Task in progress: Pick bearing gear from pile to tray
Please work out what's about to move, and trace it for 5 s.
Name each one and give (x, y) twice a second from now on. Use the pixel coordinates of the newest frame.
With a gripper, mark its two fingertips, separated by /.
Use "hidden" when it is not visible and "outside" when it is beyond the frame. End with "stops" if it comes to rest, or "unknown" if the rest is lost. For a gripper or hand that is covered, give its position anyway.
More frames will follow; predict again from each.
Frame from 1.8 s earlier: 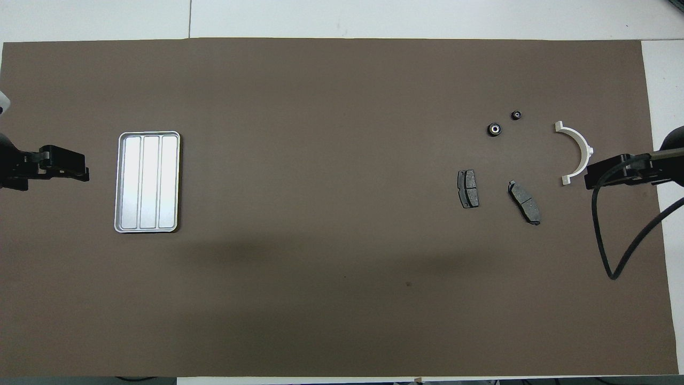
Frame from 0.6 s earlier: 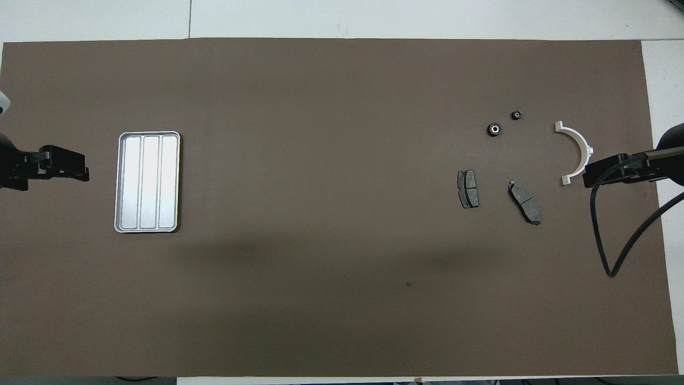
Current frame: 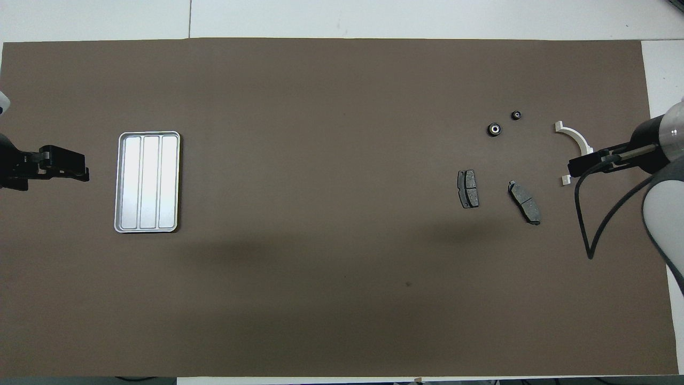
robot's right gripper: (624, 157)/(572, 169) (575, 155)/(531, 159) (545, 147)/(506, 150) (525, 127)/(489, 130) (505, 129)/(472, 133) (506, 125)/(476, 128) (516, 122)/(483, 124) (511, 124)/(481, 124) (510, 128)/(481, 128) (510, 130)/(481, 131) (504, 131)/(484, 131)

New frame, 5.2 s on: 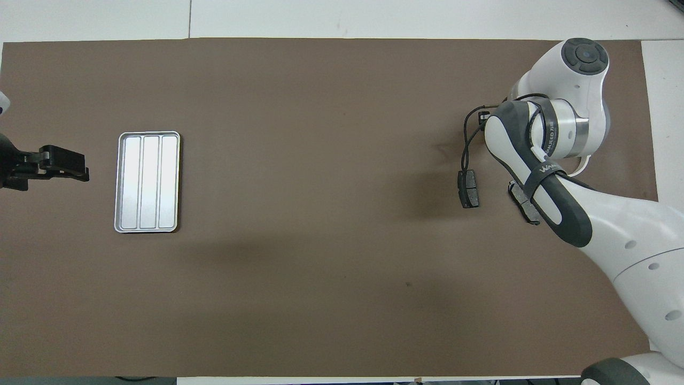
robot's left gripper: (82, 173)/(24, 182) (82, 173)/(24, 182) (82, 173)/(24, 182) (82, 173)/(24, 182) (82, 173)/(24, 182) (82, 173)/(24, 182) (82, 173)/(24, 182) (82, 173)/(24, 182) (82, 173)/(24, 182) (83, 173)/(25, 182) (117, 178)/(59, 183)
robot's right gripper: (501, 131)/(487, 131) (501, 131)/(488, 131) (509, 127)/(494, 127) (478, 137)/(462, 135) (386, 169)/(370, 162) (317, 199)/(303, 190) (304, 207)/(293, 199) (300, 201)/(289, 193) (305, 202)/(293, 194) (332, 198)/(299, 180) (397, 146)/(354, 135)

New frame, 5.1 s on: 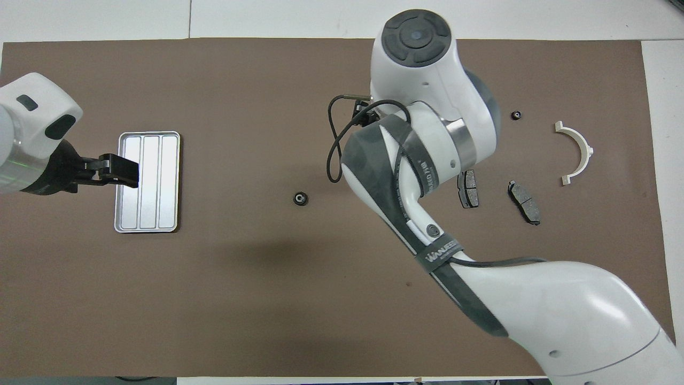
robot's left gripper: (130, 180)/(73, 185) (225, 173)/(174, 186) (311, 179)/(272, 191) (314, 185)/(278, 198) (313, 189)/(280, 201) (315, 191)/(284, 203) (314, 190)/(286, 201) (313, 190)/(285, 201) (312, 190)/(287, 199) (311, 190)/(288, 199) (305, 191)/(292, 196)
robot's right gripper: (414, 136)/(370, 128) (495, 100)/(452, 105) (535, 108)/(496, 113) (540, 117)/(502, 117) (537, 119)/(501, 119) (532, 121)/(499, 121) (536, 119)/(503, 118) (535, 117)/(502, 116) (534, 117)/(510, 116) (531, 117)/(511, 116) (522, 116)/(513, 116)

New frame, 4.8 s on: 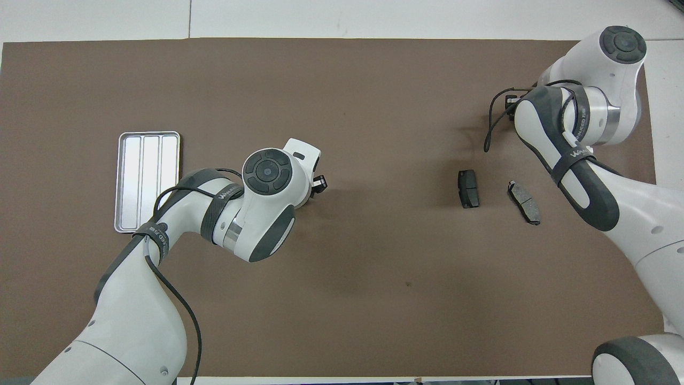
larger black bearing gear: hidden hidden (200, 187) (149, 191) (145, 200) (147, 206) (149, 209) (149, 209) (149, 209) hidden hidden
robot's left gripper: (308, 191)/(290, 198) (295, 187)/(282, 192) (202, 180)/(187, 182) (151, 185)/(137, 186) (152, 195)/(138, 196) (153, 201)/(139, 203) (155, 203)/(139, 205) (164, 184)/(126, 189) (194, 169)/(157, 179) (225, 166)/(187, 177) (288, 163)/(252, 177)
robot's right gripper: (524, 116)/(512, 115) (522, 116)/(513, 116) (528, 117)/(518, 116) (473, 140)/(461, 137) (381, 174)/(370, 167) (319, 198)/(310, 191) (311, 191)/(304, 185) (313, 189)/(306, 183) (315, 191)/(305, 183) (338, 181)/(308, 157) (410, 128)/(366, 116)

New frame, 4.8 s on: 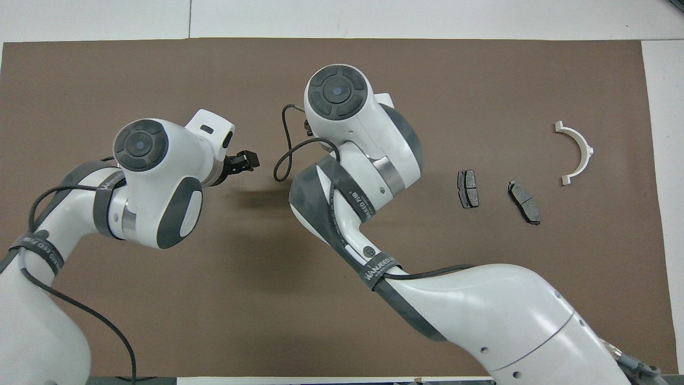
smaller black bearing gear: hidden hidden hidden hidden hidden hidden (192, 165) (132, 169) (143, 169) (152, 169) (152, 169)
robot's left gripper: (248, 165)/(211, 177) (316, 167)/(281, 180) (317, 175)/(291, 186) (313, 179)/(295, 187) (313, 180)/(297, 188) (305, 181)/(297, 185) (192, 162)/(182, 164) (139, 167)/(129, 169) (150, 169)/(140, 170) (154, 167)/(144, 168) (154, 166)/(145, 168)
robot's right gripper: (361, 157)/(326, 136) (479, 100)/(430, 99) (573, 79)/(522, 89) (614, 82)/(559, 95) (635, 115)/(576, 127) (660, 152)/(600, 161) (662, 162)/(602, 170) stops

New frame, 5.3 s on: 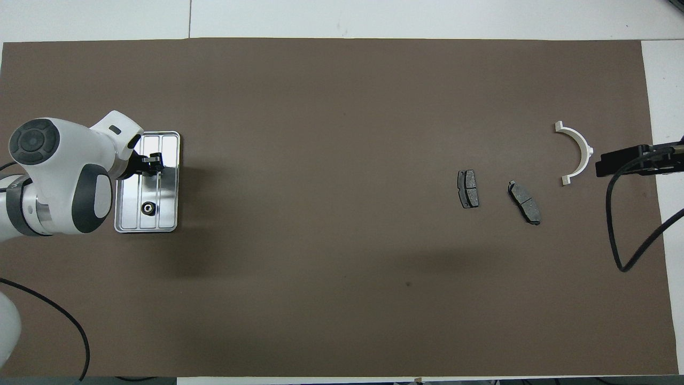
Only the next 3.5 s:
robot's left gripper: (156, 165)/(140, 168) (123, 144)/(78, 152) (79, 147)/(25, 159) (63, 154)/(6, 167) (72, 152)/(14, 162) (79, 153)/(21, 162) stops

